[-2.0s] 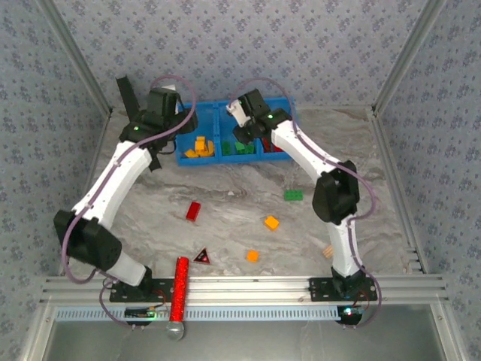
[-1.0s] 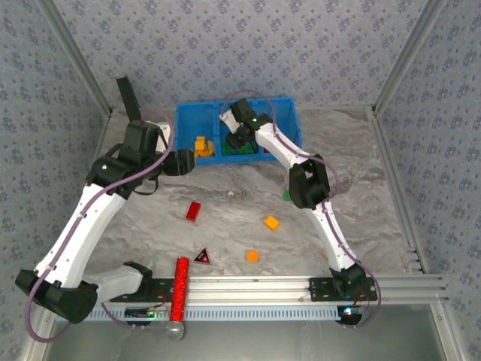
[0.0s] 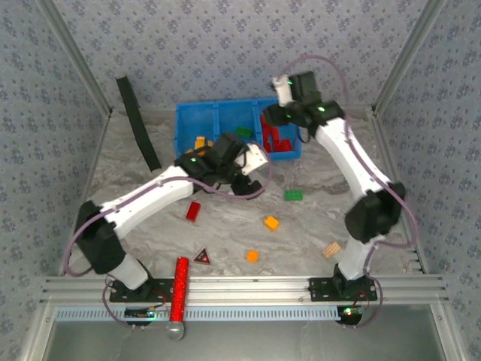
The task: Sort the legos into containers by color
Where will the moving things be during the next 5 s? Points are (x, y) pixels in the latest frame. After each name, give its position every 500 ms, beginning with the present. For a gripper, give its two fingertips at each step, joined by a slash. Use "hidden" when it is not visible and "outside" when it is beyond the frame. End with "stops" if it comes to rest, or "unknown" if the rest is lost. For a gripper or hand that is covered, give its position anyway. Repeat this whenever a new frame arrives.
green lego brick: (293, 196) (293, 196) (293, 196) (295, 196) (296, 196) hidden hidden hidden hidden hidden (239, 131)
robot's left gripper: (248, 167)/(260, 186) (285, 178)/(290, 198) (293, 186)/(297, 204) (293, 187)/(296, 202) (293, 193)/(294, 200) (283, 196)/(286, 202) (267, 147)/(272, 152) (240, 118)/(247, 120) (230, 124)/(237, 125) (233, 128)/(240, 129) (235, 124)/(245, 126)
robot's right gripper: (267, 114)/(283, 108) (317, 164)/(339, 166) (332, 181)/(357, 189) (338, 180)/(361, 191) (339, 182)/(363, 192) (340, 183)/(365, 193) (334, 186)/(358, 193) (326, 184)/(349, 189) (318, 185)/(340, 188) (311, 182)/(333, 185) (310, 181)/(332, 181)

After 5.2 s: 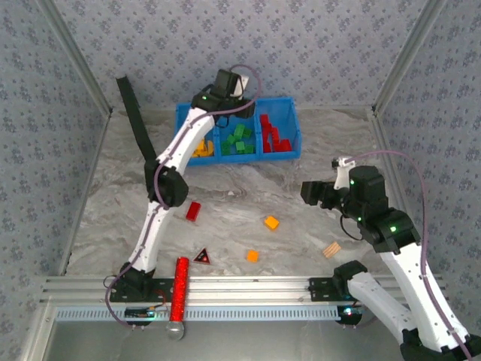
red lego brick: (193, 211) (193, 211) (193, 211) (193, 211) (194, 212) (203, 212) (215, 211) hidden hidden hidden hidden
robot's left gripper: (238, 106)/(250, 109) (204, 78)/(220, 83) (150, 109)/(174, 114) (129, 136)/(156, 140) (128, 146)/(156, 151) (127, 146)/(155, 151) (161, 170)/(184, 176) (207, 197)/(229, 209) (250, 211)/(271, 226) (261, 211)/(282, 226) (262, 214)/(281, 227)
robot's right gripper: (304, 184)/(326, 184) (258, 210)/(278, 200) (197, 198)/(218, 189) (186, 208)/(208, 205) (186, 208)/(205, 206) (194, 208)/(201, 207) (226, 178)/(233, 174) (270, 134)/(276, 131) (274, 124)/(281, 122) (272, 130)/(282, 128) (270, 121)/(284, 118)

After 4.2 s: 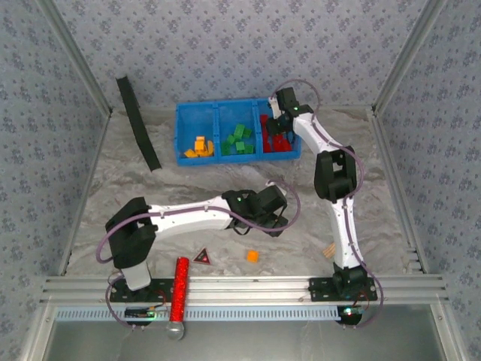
robot's left gripper: (258, 209)/(279, 223) (261, 214)/(281, 229) (261, 214)/(281, 227) (261, 217)/(274, 225) (259, 211)/(268, 216) (220, 139)/(231, 141) (197, 127)/(207, 127) (197, 123)/(207, 121) (194, 129)/(207, 126) (183, 119)/(200, 118) (224, 205)/(243, 211)
robot's right gripper: (272, 129)/(279, 127) (271, 130)/(283, 126) (270, 117)/(284, 113) (277, 115)/(294, 112) (294, 145)/(313, 144) (293, 195)/(312, 196) (281, 221)/(299, 222) (276, 230)/(294, 230) (276, 229)/(295, 228) (277, 219)/(297, 217) (287, 203)/(308, 200)

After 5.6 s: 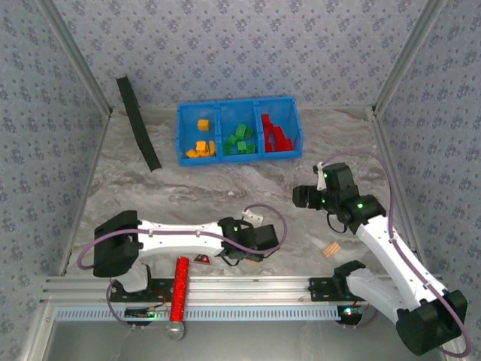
rounded orange lego piece: (253, 256) hidden hidden hidden hidden hidden hidden hidden hidden hidden (204, 135)
robot's left gripper: (239, 242)/(258, 248) (244, 255)/(262, 260) (243, 255)/(259, 260) (247, 253)/(256, 255) (218, 171)/(227, 172) (190, 124)/(198, 122) (199, 124)/(207, 123) (198, 129)/(207, 128) (195, 131)/(206, 130) (165, 112)/(185, 111) (132, 174)/(156, 170)
robot's right gripper: (297, 193)/(318, 193) (299, 191)/(321, 191) (298, 188)/(320, 187) (298, 188)/(321, 187) (298, 186)/(321, 186) (291, 188)/(317, 186) (282, 185)/(304, 183) (278, 185)/(299, 182) (277, 184)/(298, 180) (287, 174)/(311, 171) (319, 172)/(347, 176)

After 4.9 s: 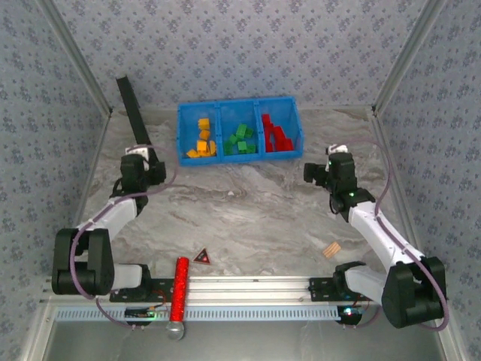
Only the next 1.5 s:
robot's left gripper: (135, 167)/(159, 164) (134, 179)/(159, 175) (138, 176)/(163, 174) (138, 176)/(163, 174)
robot's right gripper: (311, 166)/(339, 168) (326, 180)/(353, 184) (327, 173)/(353, 176) (319, 172)/(345, 173)

